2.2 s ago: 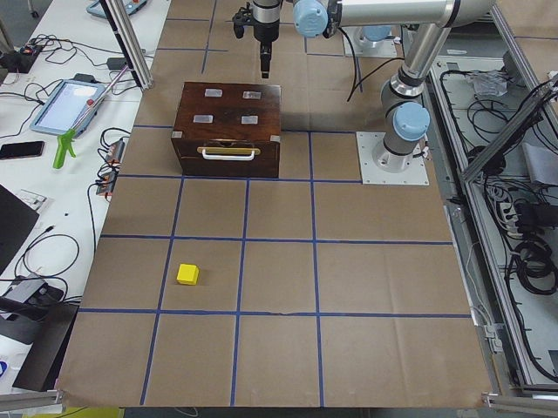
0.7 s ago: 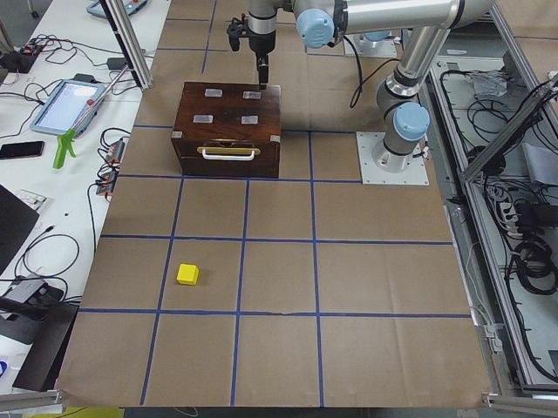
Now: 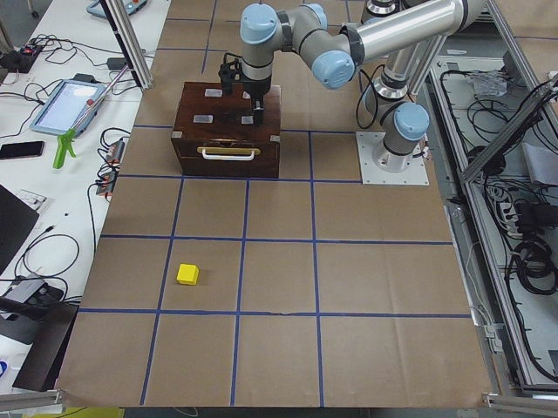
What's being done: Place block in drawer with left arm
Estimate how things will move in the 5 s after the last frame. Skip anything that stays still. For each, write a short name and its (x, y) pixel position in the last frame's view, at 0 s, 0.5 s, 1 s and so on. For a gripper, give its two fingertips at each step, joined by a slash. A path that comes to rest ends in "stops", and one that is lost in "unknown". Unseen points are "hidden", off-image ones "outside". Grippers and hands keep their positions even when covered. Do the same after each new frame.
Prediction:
black robot gripper: (258, 125)/(258, 117) (248, 150)/(248, 141) (241, 170)/(242, 161) (239, 175)/(240, 165) (235, 179)/(236, 169) (231, 184)/(232, 173) (229, 187)/(230, 176) (227, 190)/(228, 179) (225, 194)/(227, 183) (223, 199)/(225, 188) (223, 207)/(225, 195)

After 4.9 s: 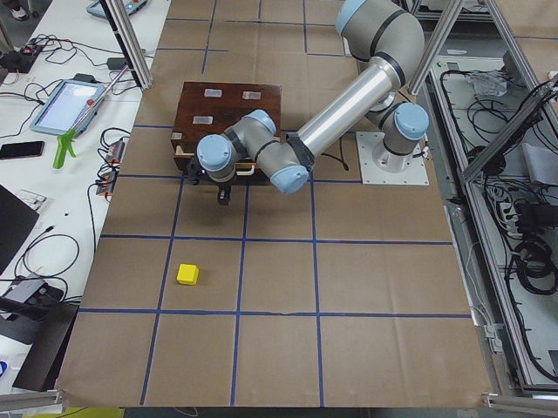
wooden drawer with white handle: (227, 152) (226, 158) (225, 164) (224, 168) stops
black robot gripper: (223, 205)/(225, 193) (223, 215)/(224, 203) (222, 225)/(224, 212) (221, 231)/(223, 218) (207, 246)/(209, 232) (190, 262)/(192, 247) (173, 279)/(176, 263) (175, 285)/(178, 268) (178, 290)/(182, 273) (179, 292)/(183, 275) (179, 284)/(183, 267)

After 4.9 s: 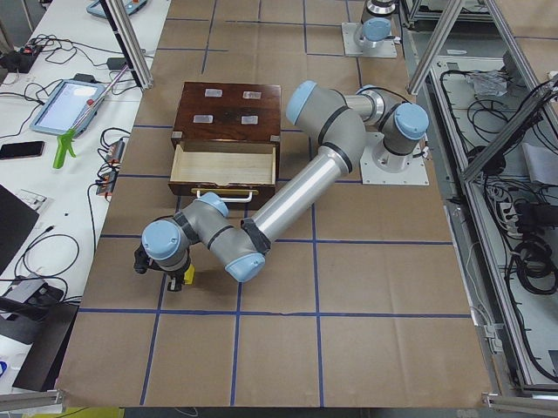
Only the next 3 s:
yellow block: (183, 273) (199, 244) (214, 214) (228, 185) (229, 162) (230, 150) (231, 156)
black robot gripper: (175, 290)/(180, 273) (192, 259)/(195, 243) (209, 228)/(211, 213) (223, 197)/(225, 184) (226, 172)/(227, 160) (228, 159)/(229, 148) (229, 165)/(230, 154)

